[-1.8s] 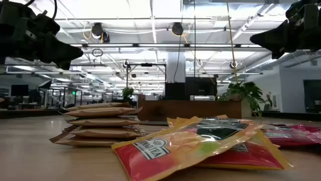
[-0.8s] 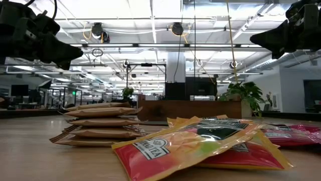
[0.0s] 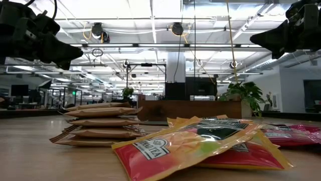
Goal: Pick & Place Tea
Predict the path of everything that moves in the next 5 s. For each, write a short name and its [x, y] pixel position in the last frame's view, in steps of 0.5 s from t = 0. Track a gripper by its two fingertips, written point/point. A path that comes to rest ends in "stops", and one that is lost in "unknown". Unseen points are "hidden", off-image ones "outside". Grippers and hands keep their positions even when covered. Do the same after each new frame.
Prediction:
robot's left gripper: [84, 55]/[82, 53] [84, 55]/[82, 53] [84, 55]/[82, 53] [84, 55]/[82, 53] [84, 55]/[82, 53] [84, 55]/[82, 53] [84, 55]/[82, 53] [85, 51]/[83, 49] [86, 38]/[84, 35] [88, 42]/[87, 39] [93, 23]/[92, 21]

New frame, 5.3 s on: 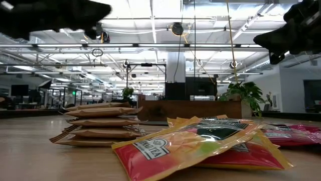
red strawberry tea packet: [307, 130] [307, 130] [307, 130] [307, 130] [307, 130] [306, 127] [303, 121] [302, 119] [302, 120] [302, 120] [294, 113]
robot's left gripper: [116, 9]/[115, 9] [171, 6]/[170, 6] [243, 35]/[244, 35] [277, 77]/[278, 77] [289, 86]/[290, 85] [290, 110]/[290, 109] [302, 134]/[303, 134] [300, 135]/[300, 135] [299, 135]/[299, 135] [299, 134]/[299, 135] [286, 130]/[291, 131]
robot's right gripper: [257, 54]/[257, 54] [263, 47]/[263, 47] [285, 65]/[285, 65] [320, 99]/[318, 100] [300, 114]/[293, 122] [304, 125]/[298, 133] [302, 126]/[297, 135] [295, 107]/[288, 119] [309, 103]/[300, 119] [297, 123]/[291, 136] [283, 125]/[282, 125]

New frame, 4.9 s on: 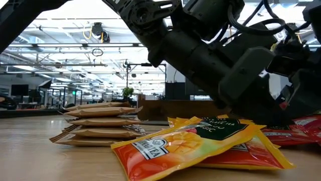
red strawberry tea packet: [299, 118] [262, 80] [240, 69] [232, 59] [231, 61] [227, 65] [227, 65] [227, 65] [227, 65] [227, 65] [215, 70]
robot's left gripper: [291, 132]/[295, 134] [238, 41]/[241, 38] [212, 39]/[218, 38] [226, 47]/[234, 44] [229, 52]/[230, 52] [222, 54]/[223, 55] [221, 55]/[221, 55] [221, 55]/[221, 55] [218, 54]/[220, 54] [149, 27]/[147, 27] [133, 40]/[132, 40]
robot's right gripper: [285, 126]/[285, 127] [262, 72]/[262, 72] [246, 64]/[246, 64] [239, 54]/[239, 54] [236, 56]/[236, 56] [236, 32]/[233, 32] [237, 47]/[229, 49] [230, 57]/[228, 57] [231, 62]/[231, 62] [229, 56]/[229, 56] [216, 65]/[216, 65]

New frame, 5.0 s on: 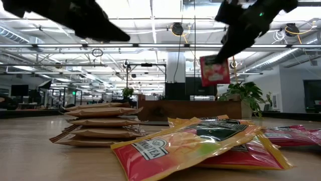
red strawberry tea packet: [215, 70] [215, 92] [215, 99] [216, 100] [215, 103] stops
robot's left gripper: [133, 40]/[132, 40] [134, 45]/[133, 44] [134, 43]/[134, 42] [135, 42]/[134, 42] [128, 40]/[127, 39] [166, 42]/[165, 41] [153, 49]/[150, 47] [150, 51]/[149, 51] [152, 53]/[147, 51] stops
robot's right gripper: [216, 65]/[216, 65] [216, 87]/[216, 87] [216, 96]/[216, 96] [216, 96]/[215, 96] [203, 58]/[201, 61] [217, 55]/[208, 62] [219, 96]/[209, 107] [226, 109]/[215, 122] [222, 125]/[212, 137] [223, 127]/[214, 136] [217, 133]/[216, 134]

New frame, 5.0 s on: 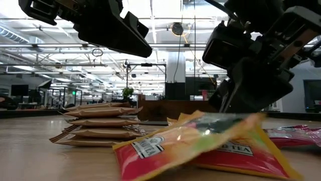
yellow mango tea packet: [200, 123] [192, 99] [187, 80] [182, 65] [183, 85] [186, 91] [186, 100] stops
yellow mango tea packet: [185, 143] [184, 156] [184, 162] stops
yellow mango tea packet: [236, 149] [254, 157] [261, 160] stops
robot's left gripper: [152, 54]/[147, 52] [152, 54]/[146, 52] [152, 59]/[148, 58] [146, 66]/[141, 64] [139, 66]/[134, 64] [139, 66]/[134, 64] [139, 66]/[134, 65] [141, 66]/[136, 65] [136, 63]/[132, 61] [78, 67]/[70, 62] [66, 85]/[59, 84]
robot's right gripper: [217, 133]/[216, 134] [205, 90]/[205, 90] [207, 54]/[207, 54] [194, 58]/[194, 58] [193, 82]/[193, 82] [194, 83]/[194, 83] [196, 92]/[196, 92] [196, 92]/[197, 91] [189, 60]/[187, 62] [166, 68]/[162, 74] [143, 87]/[140, 105]

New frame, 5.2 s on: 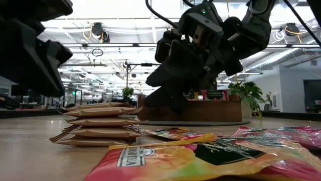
tan peach tea packet: [99, 107] [101, 107] [103, 107] [105, 107] [108, 107] [113, 108] [127, 105] [149, 93] [159, 110] [156, 121] [156, 121]
robot's left gripper: [64, 97]/[57, 96] [75, 108]/[70, 108] [81, 115]/[76, 115] [85, 113]/[79, 113] [91, 110]/[86, 111] [91, 110]/[86, 110] [91, 110]/[86, 110] [91, 110]/[86, 110] [89, 110]/[84, 111] [90, 97]/[84, 95] [96, 113]/[91, 110]
robot's right gripper: [142, 88]/[140, 106] [143, 95]/[142, 112] [141, 110]/[143, 125] [141, 118]/[141, 133] [143, 133]/[143, 142] [141, 133]/[141, 141] [135, 112]/[135, 113] [152, 54]/[152, 54] [155, 50]/[155, 50] [171, 58]/[171, 58] [180, 91]/[171, 96]

